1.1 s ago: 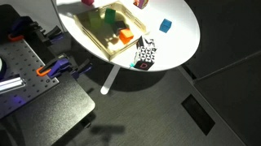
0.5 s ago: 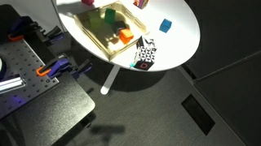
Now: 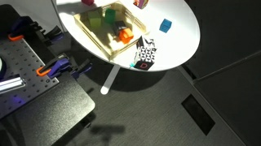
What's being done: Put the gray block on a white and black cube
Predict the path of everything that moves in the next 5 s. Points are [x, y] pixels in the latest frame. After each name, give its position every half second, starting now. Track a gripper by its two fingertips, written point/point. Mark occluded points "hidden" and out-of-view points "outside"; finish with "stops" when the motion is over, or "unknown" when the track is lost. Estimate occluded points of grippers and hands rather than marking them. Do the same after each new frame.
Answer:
robot gripper: outside outside [128, 14]/[119, 1] [123, 23]/[116, 12] [118, 32]/[113, 20] [116, 35]/[111, 23] [117, 35]/[110, 22] [117, 35]/[110, 22] [117, 37]/[110, 22] [117, 38]/[111, 22] [119, 37]/[113, 24]

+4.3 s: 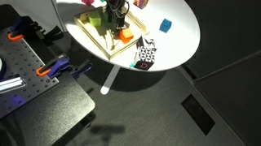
gray block: [119, 28] [119, 28] [120, 28] [120, 28] [122, 27] [127, 21] [133, 18] [142, 23] [149, 31] [152, 38] [152, 38]
robot gripper: [117, 38]/[109, 22] [118, 37]/[112, 23] [120, 36]/[115, 24] [122, 35]/[117, 25] [123, 33]/[119, 24] [128, 26]/[124, 18] [135, 23]/[131, 14] [143, 29]/[140, 20] [150, 37]/[146, 28] [151, 45]/[149, 32] [154, 40]/[150, 26]

